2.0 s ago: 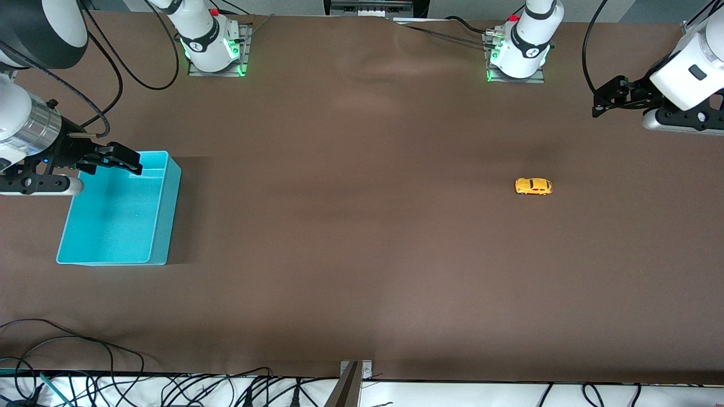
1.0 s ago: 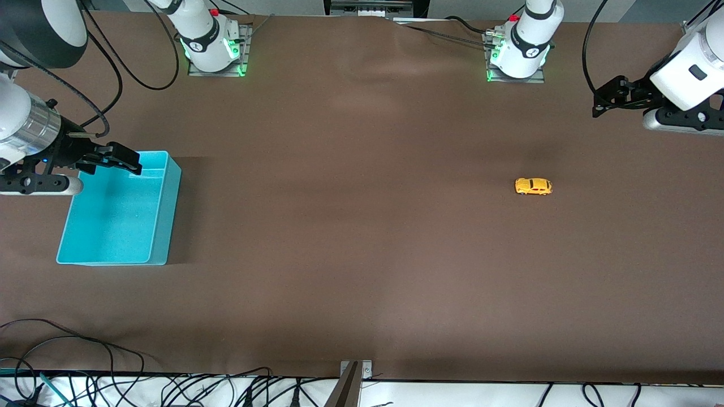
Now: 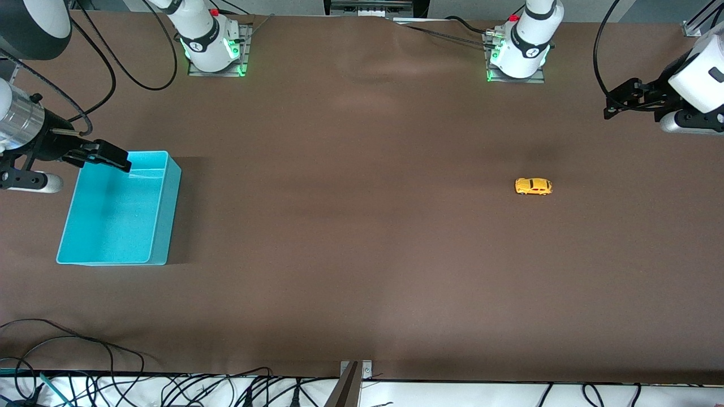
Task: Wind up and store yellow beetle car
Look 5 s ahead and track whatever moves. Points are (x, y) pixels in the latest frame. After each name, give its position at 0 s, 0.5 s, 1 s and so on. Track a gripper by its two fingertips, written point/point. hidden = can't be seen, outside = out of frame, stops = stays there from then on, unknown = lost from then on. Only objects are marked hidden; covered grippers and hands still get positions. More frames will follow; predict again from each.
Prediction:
robot's right gripper: (85, 164)/(127, 168) (84, 165)/(125, 170) (88, 168)/(129, 173) (88, 168)/(129, 173) (77, 170)/(119, 174) (78, 170)/(121, 174) (77, 171)/(120, 175) (78, 173)/(121, 178) (82, 178)/(124, 182) stops

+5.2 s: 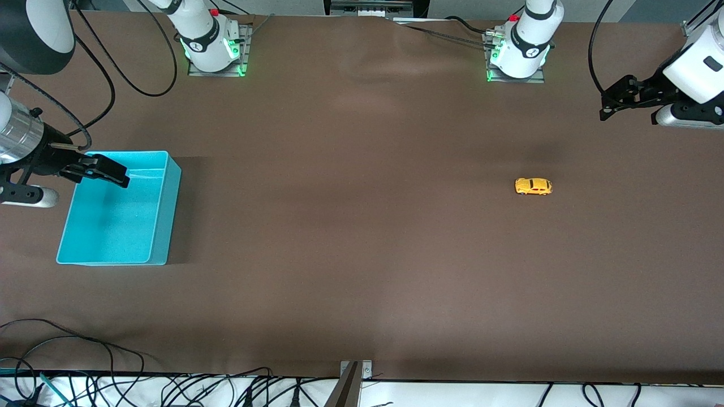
robot's left gripper: (604, 115)/(650, 119) (587, 132)/(629, 135) (578, 146)/(617, 147) (562, 166)/(596, 167) (546, 161)/(578, 165) (540, 158)/(566, 175) (540, 161)/(556, 186) (540, 167)/(546, 194) (536, 167)/(540, 193) (535, 175)/(537, 189) (535, 176)/(536, 189)

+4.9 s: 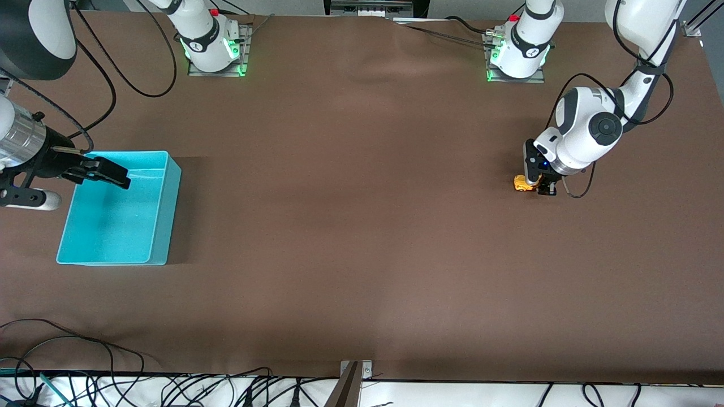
yellow beetle toy car: (532, 183) (535, 183) (547, 184) (567, 185) (578, 185) (576, 185) (537, 185) (441, 187) (320, 193) (233, 198) (197, 200)
robot's left gripper: (535, 176)/(536, 189) (536, 176)/(536, 189) (549, 177)/(550, 190) (573, 178)/(574, 190) (581, 178)/(582, 191) (579, 177)/(582, 192) (578, 173)/(581, 200) (583, 177)/(587, 204) (604, 172)/(612, 200) (624, 161)/(635, 190) (632, 145)/(651, 177)

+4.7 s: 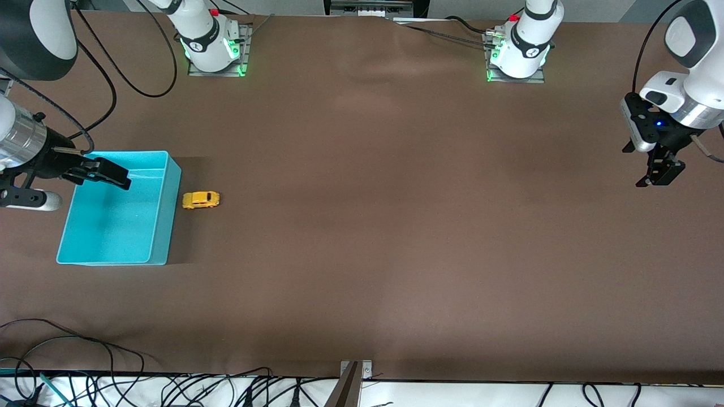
robot's left gripper: (628, 153)/(641, 184) (636, 132)/(663, 164) (639, 105)/(678, 131) (642, 90)/(690, 107) (629, 93)/(678, 102) (618, 93)/(667, 105) (607, 104)/(655, 112) (599, 105)/(645, 112) (603, 106)/(649, 112) (609, 109)/(657, 113) (609, 109)/(656, 113)
robot's right gripper: (85, 181)/(126, 185) (91, 183)/(132, 187) (119, 190)/(160, 181) (142, 194)/(179, 173) (170, 210)/(191, 180) (183, 220)/(191, 187) (186, 221)/(189, 189) (189, 216)/(190, 187) (185, 212)/(187, 184) (194, 212)/(195, 185) (196, 212)/(196, 185)

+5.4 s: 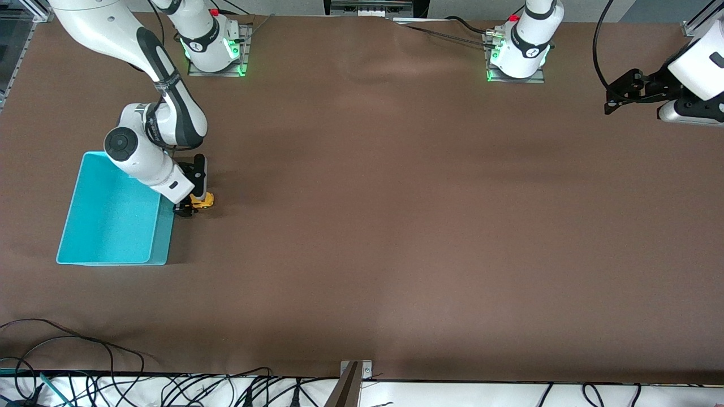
yellow beetle toy car: (195, 200) (196, 202) (201, 203) (190, 206) (142, 204) (121, 194) (124, 190) stops
robot's left gripper: (608, 109)/(656, 113) (608, 109)/(656, 113) (608, 109)/(656, 113) (607, 109)/(655, 113) (607, 108)/(654, 113) (607, 108)/(654, 113) (606, 108)/(654, 113) (606, 108)/(654, 113) (606, 108)/(654, 113) (600, 101)/(646, 103) (601, 105)/(647, 107)
robot's right gripper: (194, 211)/(195, 188) (192, 208)/(193, 195) (197, 210)/(197, 197) (188, 214)/(191, 198) (128, 214)/(137, 199) (112, 197)/(122, 184) (115, 192)/(125, 182) (121, 191)/(131, 181) (117, 195)/(131, 182) (90, 213)/(119, 191) (83, 209)/(119, 191)

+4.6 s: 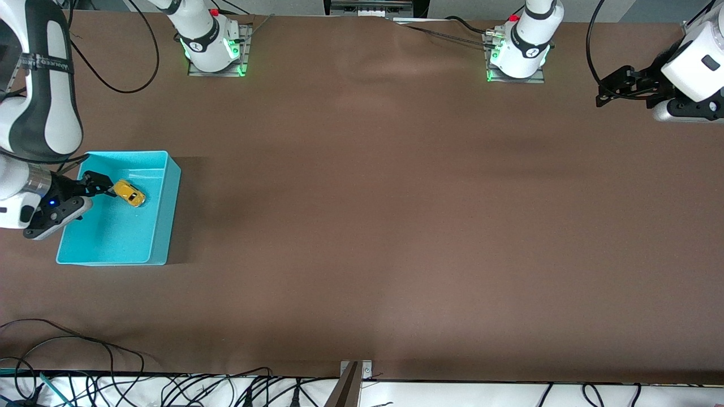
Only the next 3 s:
robot's right gripper: (83, 215)/(114, 194) (87, 204)/(125, 188) (90, 189)/(132, 182) (85, 173)/(127, 168) (93, 160)/(136, 155) stops

